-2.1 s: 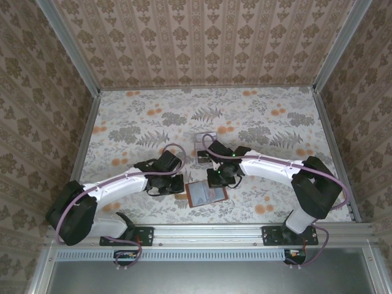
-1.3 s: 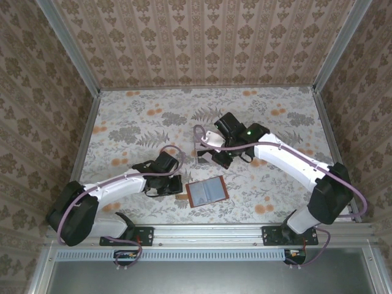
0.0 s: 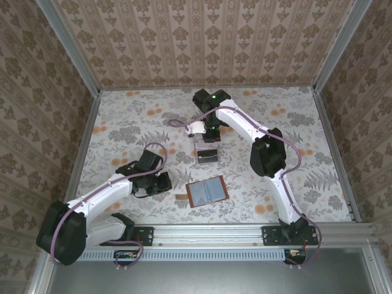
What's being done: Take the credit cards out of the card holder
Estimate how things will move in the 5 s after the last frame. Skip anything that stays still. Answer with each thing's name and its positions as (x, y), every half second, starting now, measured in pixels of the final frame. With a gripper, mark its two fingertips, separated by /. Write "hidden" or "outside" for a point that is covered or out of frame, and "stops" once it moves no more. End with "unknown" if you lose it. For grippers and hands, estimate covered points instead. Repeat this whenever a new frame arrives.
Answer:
robot's left gripper: (169, 187)/(170, 187) (168, 188)/(168, 188) (175, 189)/(176, 189) (182, 198)/(183, 198) (181, 195)/(182, 195) (184, 191)/(185, 191) (184, 192)/(184, 192) (182, 194)/(183, 194) stops
robot's right gripper: (208, 141)/(208, 141) (207, 140)/(207, 137) (206, 137)/(207, 134) (211, 143)/(215, 140) (212, 161)/(215, 160) (202, 183)/(206, 183) (191, 191)/(196, 192) (191, 194)/(196, 195) (196, 193)/(206, 192) (196, 194)/(204, 193) (191, 195)/(199, 194)

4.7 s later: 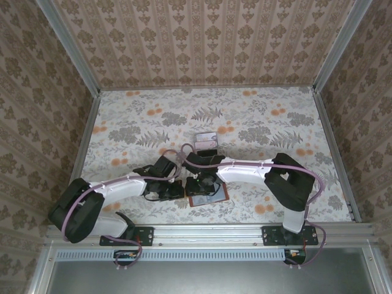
pale patterned credit card: (198, 194) (198, 194) (198, 194) (198, 194) (198, 194) (199, 194) (201, 193) (202, 193) (203, 193) (206, 192) (206, 192)
robot's left gripper: (182, 196)/(183, 196) (182, 196)/(182, 196) (182, 196)/(182, 196) (181, 196)/(182, 196) (190, 189)/(190, 189) (194, 191)/(194, 191) (191, 192)/(191, 192) (190, 193)/(190, 193) (189, 194)/(189, 194) (187, 194)/(187, 194) (197, 189)/(197, 189)
robot's right gripper: (190, 194)/(196, 194) (195, 194)/(206, 192) (209, 192)/(220, 189) (217, 194)/(228, 190) (212, 187)/(218, 187) (201, 190)/(204, 190) (203, 191)/(207, 191) (202, 189)/(206, 190) (204, 190)/(209, 191) (207, 190)/(212, 191) (207, 186)/(212, 187)

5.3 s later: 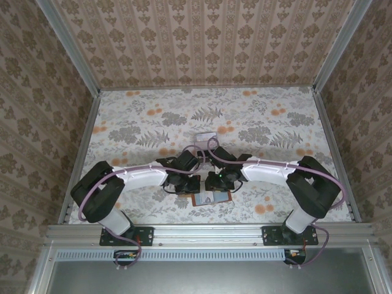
pale patterned credit card: (206, 192) (206, 192) (205, 192) (206, 192) (208, 193) (210, 193) (214, 188) (214, 159) (202, 138) stops
robot's left gripper: (197, 192)/(197, 192) (197, 192)/(197, 192) (196, 192)/(196, 192) (196, 192)/(196, 192) (196, 192)/(196, 192) (196, 192)/(196, 192) (193, 191)/(193, 191) (186, 179)/(188, 179) (163, 182)/(166, 181) (157, 182)/(160, 181) (156, 182)/(159, 181)
robot's right gripper: (208, 189)/(213, 189) (208, 191)/(212, 191) (206, 190)/(208, 190) (213, 187)/(213, 187) (218, 186)/(218, 186) (212, 186)/(214, 186) (217, 183)/(217, 183) (217, 157)/(217, 157) (210, 139)/(210, 139) (206, 135)/(206, 135) (206, 135)/(206, 135)

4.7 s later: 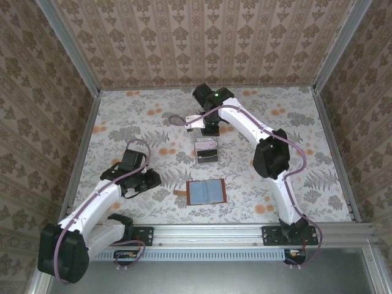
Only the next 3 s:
robot's left gripper: (156, 183)/(159, 181) (155, 183)/(159, 181) (147, 179)/(161, 174) (129, 160)/(150, 157) (113, 145)/(135, 142) (111, 142)/(132, 138) (119, 140)/(140, 140)
robot's right gripper: (206, 133)/(206, 133) (207, 137)/(206, 133) (211, 138)/(212, 121) (231, 145)/(245, 127) (263, 145)/(284, 143) (261, 138)/(282, 137) (261, 137)/(282, 136)

